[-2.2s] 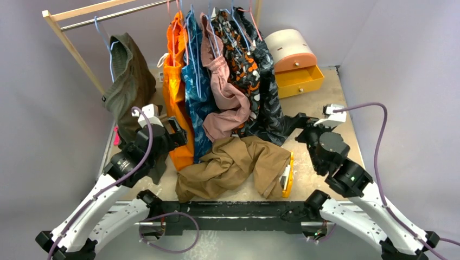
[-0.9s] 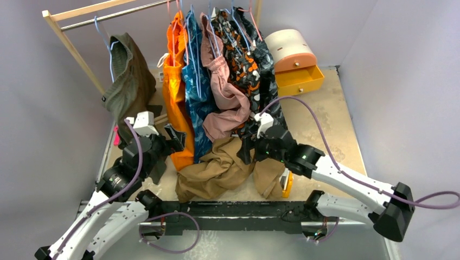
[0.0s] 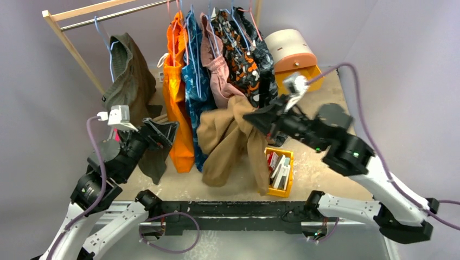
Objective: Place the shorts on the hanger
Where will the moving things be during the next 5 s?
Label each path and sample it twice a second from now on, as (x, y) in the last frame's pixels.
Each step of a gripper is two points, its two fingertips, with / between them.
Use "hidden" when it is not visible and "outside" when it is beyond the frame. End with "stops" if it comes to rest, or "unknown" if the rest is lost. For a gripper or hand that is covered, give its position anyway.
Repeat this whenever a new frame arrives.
tan drawstring shorts: (233, 141) (255, 161) (252, 168) (247, 169) (240, 168) (225, 166) (228, 170) (229, 171) (229, 171) (233, 168) (237, 165)
robot's left gripper: (159, 123)/(178, 122) (160, 127)/(179, 125) (164, 135)/(183, 133) (164, 138)/(182, 135) (156, 137)/(175, 134) (144, 138)/(162, 131) stops
robot's right gripper: (244, 114)/(244, 114) (251, 137)/(254, 136) (243, 150)/(257, 140) (232, 160)/(248, 148) (217, 151)/(217, 151) (248, 133)/(261, 130) (236, 150)/(248, 137) (198, 191)/(210, 173) (199, 182)/(207, 173) (194, 157)/(194, 157) (257, 133)/(257, 133)

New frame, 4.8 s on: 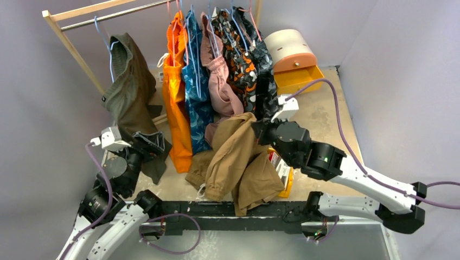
tan drawstring shorts: (236, 164) (237, 169) (238, 169) (238, 169) (239, 168) (239, 167) (239, 167) (240, 167) (243, 165) (243, 171) (243, 172)
robot's left gripper: (144, 139)/(161, 131) (148, 138)/(166, 131) (160, 138)/(178, 133) (161, 138)/(180, 134) (162, 137)/(180, 133) (161, 137)/(179, 133) (161, 137)/(179, 133) (161, 137)/(179, 133) (149, 137)/(167, 131) (181, 142)/(198, 143) (212, 134)/(225, 144)
robot's right gripper: (251, 124)/(251, 124) (264, 140)/(264, 140) (269, 138)/(269, 138) (266, 138)/(279, 139) (244, 141)/(259, 131) (223, 201)/(235, 180) (235, 208)/(245, 187) (231, 181)/(231, 181) (255, 150)/(255, 150) (256, 166)/(256, 166) (250, 150)/(250, 150)

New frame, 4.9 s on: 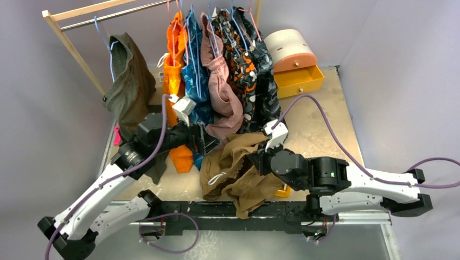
tan drawstring shorts: (243, 172) (243, 172) (243, 172) (243, 172) (237, 161) (232, 149) (230, 145) (228, 131) (214, 130) (222, 148) (227, 155)
robot's left gripper: (208, 132)/(222, 141) (223, 136)/(235, 149) (223, 134)/(236, 149) (229, 144)/(234, 150) (221, 127)/(222, 128) (208, 104)/(209, 104) (205, 95)/(205, 95) (196, 88)/(196, 88) (155, 90)/(155, 90) (189, 125)/(189, 125) (192, 143)/(193, 143)
robot's right gripper: (250, 153)/(250, 153) (240, 146)/(240, 146) (240, 147)/(240, 147) (238, 144)/(238, 144) (232, 148)/(247, 136) (216, 169)/(226, 156) (203, 164)/(220, 155) (233, 126)/(233, 126) (246, 94)/(246, 94) (236, 107)/(236, 107) (250, 125)/(250, 125)

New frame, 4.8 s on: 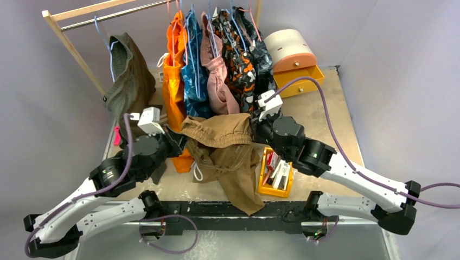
robot's left gripper: (187, 135)/(188, 135) (192, 148)/(202, 149) (197, 142)/(213, 149) (212, 145)/(225, 157) (216, 152)/(229, 167) (217, 153)/(231, 168) (217, 154)/(231, 168) (220, 157)/(220, 157) (208, 130)/(209, 130) (211, 128)/(212, 128) (209, 126)/(210, 126)
robot's right gripper: (247, 117)/(247, 117) (253, 128)/(253, 128) (255, 126)/(255, 126) (257, 125)/(257, 125) (256, 125)/(256, 125) (250, 126)/(250, 126) (247, 127)/(247, 127) (247, 128)/(247, 128) (245, 132)/(258, 125) (245, 162)/(257, 154) (243, 163)/(247, 162)

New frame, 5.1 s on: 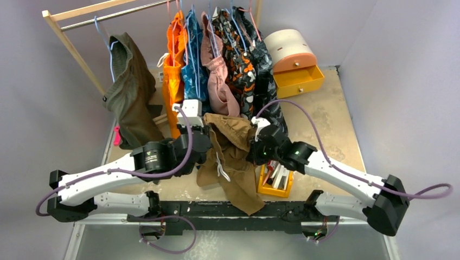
tan drawstring shorts: (231, 159) (232, 126) (234, 138) (229, 136) (221, 146) (215, 117) (221, 147) (225, 164) stops
robot's left gripper: (207, 125)/(208, 125) (181, 110)/(181, 110) (197, 136)/(197, 137) (159, 87)/(159, 87) (175, 115)/(175, 115) (139, 88)/(140, 88) (177, 123)/(178, 123) (187, 146)/(187, 146) (188, 150)/(189, 150) (189, 148)/(189, 148) (187, 146)/(187, 146)
robot's right gripper: (247, 158)/(247, 158) (280, 86)/(280, 86) (256, 120)/(256, 120) (291, 71)/(291, 71) (268, 108)/(268, 108) (302, 83)/(302, 83) (256, 114)/(256, 114) (250, 129)/(250, 129) (246, 136)/(253, 135) (247, 146)/(257, 145) (248, 154)/(262, 152)

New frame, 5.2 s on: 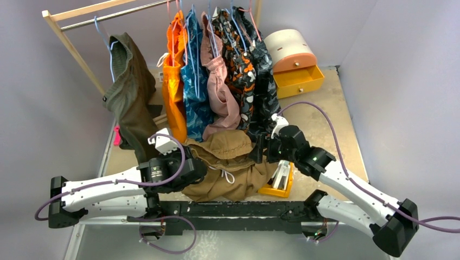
robot's left gripper: (187, 146)/(187, 146) (185, 144)/(185, 144) (185, 145)/(187, 144) (182, 148)/(197, 144) (194, 150)/(210, 150) (215, 169)/(230, 175) (226, 187)/(241, 194) (218, 183)/(234, 188) (211, 181)/(222, 184) (210, 178)/(210, 179) (205, 151)/(206, 151)
robot's right gripper: (249, 156)/(263, 153) (249, 155)/(258, 154) (250, 140)/(250, 140) (247, 137)/(248, 137) (247, 138)/(247, 138) (251, 133)/(251, 133) (251, 133)/(251, 133) (251, 135)/(251, 135) (251, 136)/(251, 136) (252, 136)/(252, 136) (257, 117)/(257, 117)

